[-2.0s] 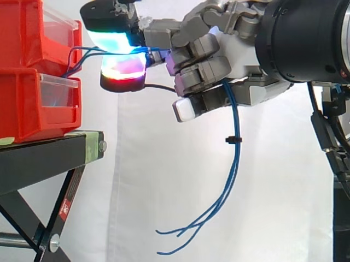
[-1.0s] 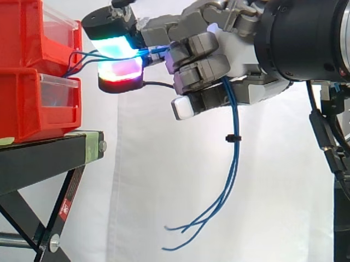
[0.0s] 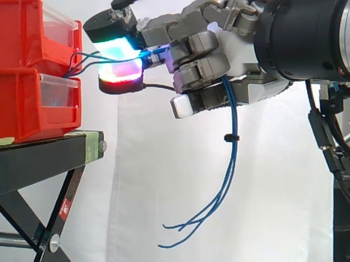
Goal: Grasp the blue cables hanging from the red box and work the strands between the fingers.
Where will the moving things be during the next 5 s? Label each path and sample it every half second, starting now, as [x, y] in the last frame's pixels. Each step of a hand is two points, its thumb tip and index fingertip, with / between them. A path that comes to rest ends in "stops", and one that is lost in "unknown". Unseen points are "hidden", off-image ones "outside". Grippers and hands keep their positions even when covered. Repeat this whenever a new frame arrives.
blue cable bundle: [230, 92] [226, 90] [227, 90] [227, 90] [227, 89] [226, 89] [225, 89] stops
five-fingered robot hand: [104, 51]/[108, 67] [108, 43]/[105, 60] [103, 29]/[106, 50] [99, 29]/[107, 49] [96, 31]/[107, 50] [98, 44]/[101, 58] [101, 44]/[102, 56] [102, 40]/[102, 53] [102, 37]/[102, 50] stops

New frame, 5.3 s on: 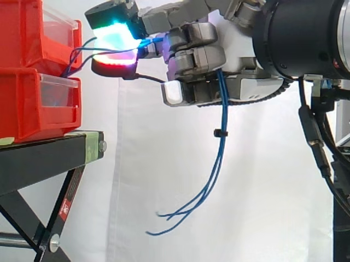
five-fingered robot hand: [104, 37]/[103, 50] [106, 40]/[105, 52] [115, 29]/[102, 51] [109, 20]/[102, 47] [107, 11]/[102, 44] [105, 11]/[101, 43] [108, 7]/[101, 47] [105, 12]/[106, 52] [103, 22]/[110, 55] [111, 0]/[111, 56] [96, 14]/[109, 58]

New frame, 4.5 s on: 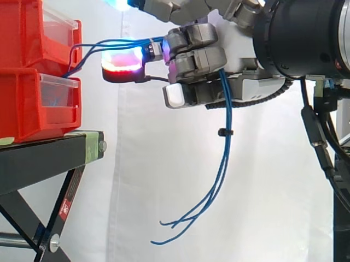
blue cable bundle: [226, 86] [227, 87] [212, 74] [206, 72] [201, 70] [197, 73] [200, 78] [199, 76] [196, 67] stops
five-fingered robot hand: [111, 0]/[111, 56] [96, 14]/[109, 58] [74, 2]/[77, 35] [70, 1]/[69, 25] [66, 0]/[61, 14] [60, 0]/[55, 14] [62, 5]/[52, 19] [68, 6]/[49, 18] [98, 8]/[43, 22] [82, 11]/[40, 25] [73, 7]/[45, 20]

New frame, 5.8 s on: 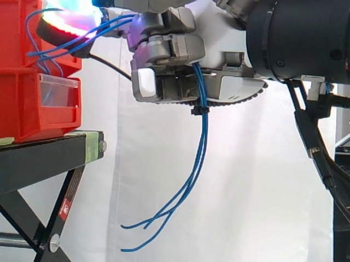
blue cable bundle: [196, 65] [196, 65] [195, 66] [196, 67] [199, 73] [206, 82] [208, 87] [210, 91] [210, 91] [208, 87] [207, 81]
five-fingered robot hand: [59, 0]/[54, 13] [54, 0]/[54, 11] [62, 0]/[57, 4] [73, 0]/[64, 0] [80, 0]/[64, 16] [85, 0]/[59, 43] [79, 13]/[68, 52] [73, 26]/[78, 60] [70, 32]/[81, 62] [68, 29]/[81, 57] [70, 15]/[82, 45]

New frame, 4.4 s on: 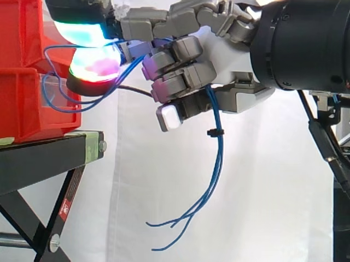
blue cable bundle: [208, 88] [206, 81] [208, 81] [209, 83] [208, 81] [207, 80] [206, 81] [203, 94] [197, 116] [201, 134] [212, 147]
five-fingered robot hand: [68, 33]/[80, 60] [70, 13]/[81, 44] [71, 20]/[84, 46] [69, 30]/[84, 52] [67, 24]/[82, 48] [66, 13]/[79, 38] [68, 4]/[76, 30] [56, 5]/[64, 34] [43, 19]/[53, 52] [43, 48]/[56, 79] [50, 84]/[65, 109]

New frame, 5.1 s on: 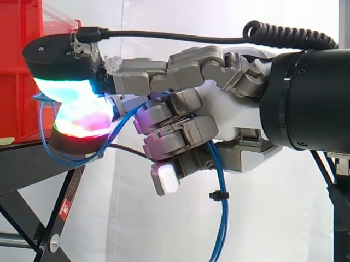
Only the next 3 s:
blue cable bundle: [214, 150] [220, 156] [228, 164] [235, 171] stops
five-fingered robot hand: [51, 91]/[67, 115] [56, 106]/[73, 130] [64, 125]/[82, 147] [73, 144]/[91, 164] stops

